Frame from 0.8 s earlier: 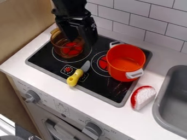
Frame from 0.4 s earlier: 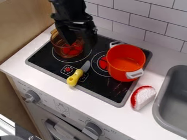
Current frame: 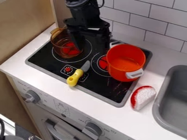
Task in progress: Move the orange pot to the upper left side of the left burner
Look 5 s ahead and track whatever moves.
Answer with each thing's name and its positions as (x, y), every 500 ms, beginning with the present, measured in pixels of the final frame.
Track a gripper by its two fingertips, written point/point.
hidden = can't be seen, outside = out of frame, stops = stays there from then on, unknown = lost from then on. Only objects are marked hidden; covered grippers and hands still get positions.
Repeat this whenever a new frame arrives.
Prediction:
orange pot: (126, 62) (126, 62) (126, 62) (126, 62) (127, 62) (130, 62) (132, 62) (127, 51) (117, 34) (104, 33) (91, 31)
black robot gripper: (80, 49)/(104, 51) (84, 50)/(109, 53) (89, 51)/(114, 54) (94, 52)/(118, 55) (100, 54)/(120, 57) (104, 57)/(119, 59) (109, 60)/(118, 60) (106, 51)/(112, 50) (97, 33)/(102, 32) (86, 31)/(91, 31) (75, 28)/(79, 29)

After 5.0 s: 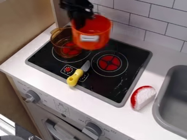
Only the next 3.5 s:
orange pot: (91, 31) (82, 31) (73, 31) (65, 31) (66, 31) stops
black robot gripper: (75, 28)/(79, 29) (67, 28)/(72, 29) (60, 28)/(64, 29) (53, 27)/(58, 28) (49, 23)/(60, 27) (46, 19)/(61, 25) (43, 11)/(60, 16) (51, 19)/(69, 23)

